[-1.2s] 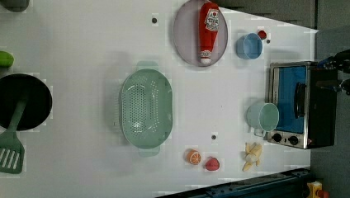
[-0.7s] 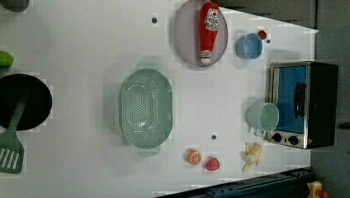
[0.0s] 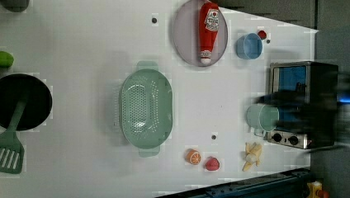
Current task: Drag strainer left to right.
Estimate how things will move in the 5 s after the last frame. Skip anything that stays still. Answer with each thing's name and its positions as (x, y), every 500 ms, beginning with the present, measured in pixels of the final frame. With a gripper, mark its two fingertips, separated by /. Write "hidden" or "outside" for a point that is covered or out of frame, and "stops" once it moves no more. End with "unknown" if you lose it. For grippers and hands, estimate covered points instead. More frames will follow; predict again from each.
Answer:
green oval strainer: (146, 109) (146, 109) (146, 109) (147, 109) (152, 108) (159, 104) (169, 104) (183, 107) (199, 108) (211, 106) (224, 106)
black robot gripper: (254, 101)/(262, 130) (160, 118)/(180, 142) (145, 106)/(156, 134) (145, 100)/(152, 127) (154, 98)/(159, 124) (165, 91)/(168, 116) (174, 93)/(176, 118) (186, 97)/(188, 121) (199, 98)/(202, 121) (212, 96)/(214, 118) (225, 97)/(228, 118)

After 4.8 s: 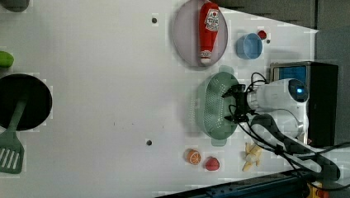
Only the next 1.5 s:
green oval strainer: (221, 106) (228, 106) (235, 107) (239, 107)
black robot gripper: (221, 96)/(224, 118) (228, 98)/(232, 119) (233, 100)/(239, 121) (236, 102)/(243, 123)

